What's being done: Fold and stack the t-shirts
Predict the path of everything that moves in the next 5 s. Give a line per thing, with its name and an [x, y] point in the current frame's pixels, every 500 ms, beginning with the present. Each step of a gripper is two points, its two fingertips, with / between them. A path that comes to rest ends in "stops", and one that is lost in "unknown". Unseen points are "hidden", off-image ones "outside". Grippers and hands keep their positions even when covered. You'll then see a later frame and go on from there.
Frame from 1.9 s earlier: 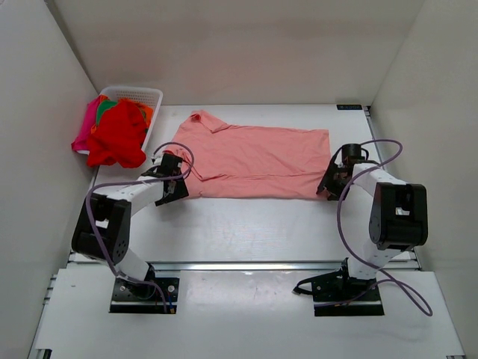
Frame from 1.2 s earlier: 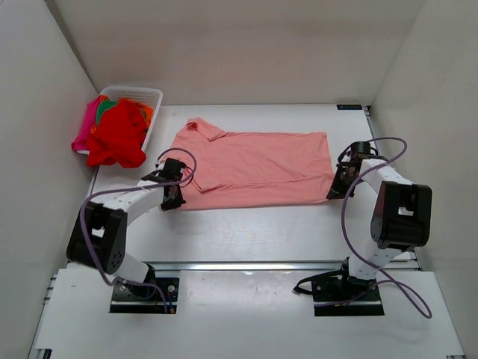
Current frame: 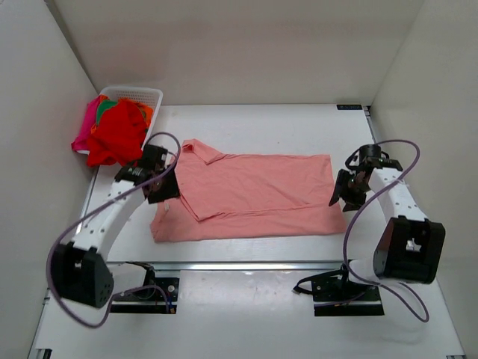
salmon pink t-shirt: [247, 196] [247, 196] [247, 196] [247, 196] [247, 196] [247, 195] [248, 198] [249, 205] [247, 207] stops
robot's left gripper: [163, 200]/[177, 196] [169, 156]/[184, 151] [177, 143]/[191, 137] [190, 141]/[190, 141] [189, 138]/[189, 138] [186, 142]/[186, 142] [178, 148]/[178, 148] [169, 186]/[169, 186] [167, 199]/[167, 199] [169, 214]/[169, 214] [171, 224]/[171, 224]
robot's right gripper: [331, 205]/[344, 210] [325, 172]/[336, 176] [324, 166]/[335, 169] [325, 162]/[335, 166] [321, 157]/[331, 162] [325, 156]/[326, 157] [326, 152]/[328, 153] [328, 167]/[330, 168] [331, 178]/[332, 179] [328, 192]/[330, 193] [331, 195]/[333, 196]

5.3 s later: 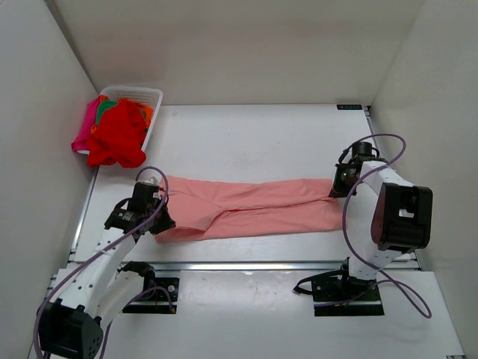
salmon pink t-shirt: [244, 209] [244, 209] [243, 212] [243, 212] [247, 209] [253, 197] [245, 189] [240, 190] stops
robot's left gripper: [174, 224]/[174, 224] [179, 221]/[179, 221] [177, 241]/[183, 237] [184, 204]/[194, 199] [188, 210]/[197, 207] [222, 154]/[227, 153] [236, 138]/[241, 136] [229, 129]/[234, 126] [215, 124]/[224, 119] [209, 211]/[225, 209] [210, 248]/[226, 245]
robot's right gripper: [331, 196]/[333, 196] [330, 197]/[332, 197] [328, 197]/[331, 198] [321, 184]/[333, 186] [304, 196]/[316, 198] [287, 218]/[299, 220] [242, 232]/[253, 234] [243, 242]/[256, 242] [260, 222]/[270, 221] [276, 229]/[289, 231] [269, 247]/[284, 248]

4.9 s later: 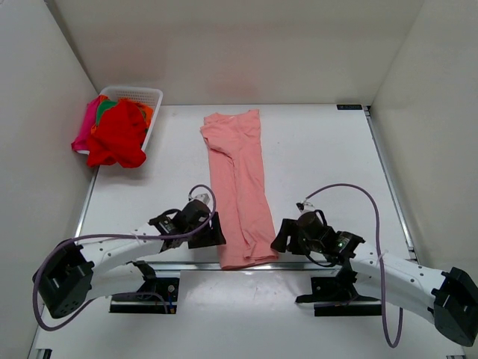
salmon pink t-shirt: [239, 190] [239, 190] [239, 195] [237, 183] [237, 173] [237, 167] stops
robot's left gripper: [208, 243]/[225, 241] [219, 257]/[234, 254] [225, 267]/[225, 267] [210, 241]/[210, 241] [215, 195]/[215, 195] [211, 183]/[211, 183] [210, 171]/[216, 168] [205, 155]/[211, 148] [202, 204]/[213, 198] [199, 213]/[208, 207] [208, 212]/[213, 208]
robot's right gripper: [272, 245]/[287, 247] [263, 251]/[275, 252] [271, 264]/[273, 264] [267, 243]/[269, 243] [264, 200]/[266, 200] [261, 179]/[262, 179] [259, 169]/[262, 170] [264, 147]/[273, 152] [266, 199]/[273, 201] [265, 211]/[272, 212] [263, 210]/[267, 211]

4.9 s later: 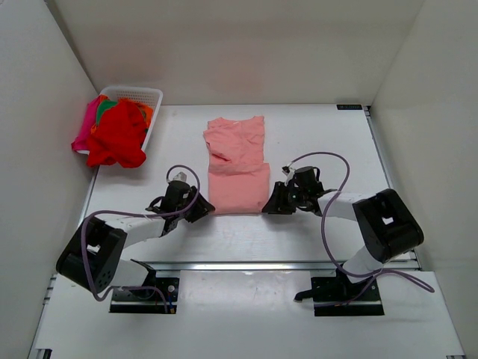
salmon pink t-shirt: [237, 166] [237, 167] [235, 181] [236, 201] [236, 192] [236, 182] [238, 170] [240, 163] stops
robot's left gripper: [207, 212]/[214, 208] [208, 209]/[208, 209] [206, 224]/[206, 224] [199, 247]/[199, 247] [201, 220]/[201, 220] [201, 170]/[201, 170] [203, 144]/[203, 144] [209, 138]/[210, 138] [189, 127]/[198, 118] [181, 148]/[190, 139] [201, 155]/[211, 147]
robot's right gripper: [263, 210]/[268, 211] [269, 211]/[271, 211] [269, 227]/[270, 227] [272, 249]/[273, 249] [274, 218]/[275, 218] [270, 176]/[271, 176] [270, 151]/[271, 151] [269, 133]/[272, 134] [270, 129]/[282, 129] [230, 157]/[247, 152] [271, 149]/[288, 152]

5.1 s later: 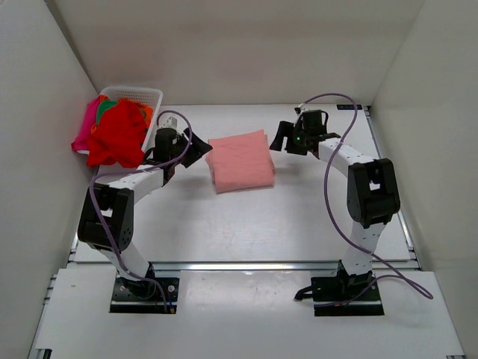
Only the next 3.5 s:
salmon pink t-shirt: [240, 162] [240, 162] [241, 164] [301, 149] [335, 138] [345, 134] stops
robot's left gripper: [201, 155]/[210, 147] [196, 157]/[206, 149] [194, 159]/[204, 151] [194, 160]/[204, 153] [200, 170]/[209, 163] [200, 176]/[210, 169] [198, 176]/[209, 170] [181, 203]/[200, 197]
robot's right gripper: [270, 148]/[286, 151] [257, 152]/[272, 156] [261, 161]/[263, 162] [317, 147]/[320, 147] [355, 135]/[358, 135] [365, 132]/[377, 130] [357, 106]/[385, 101] [302, 170]/[330, 167]

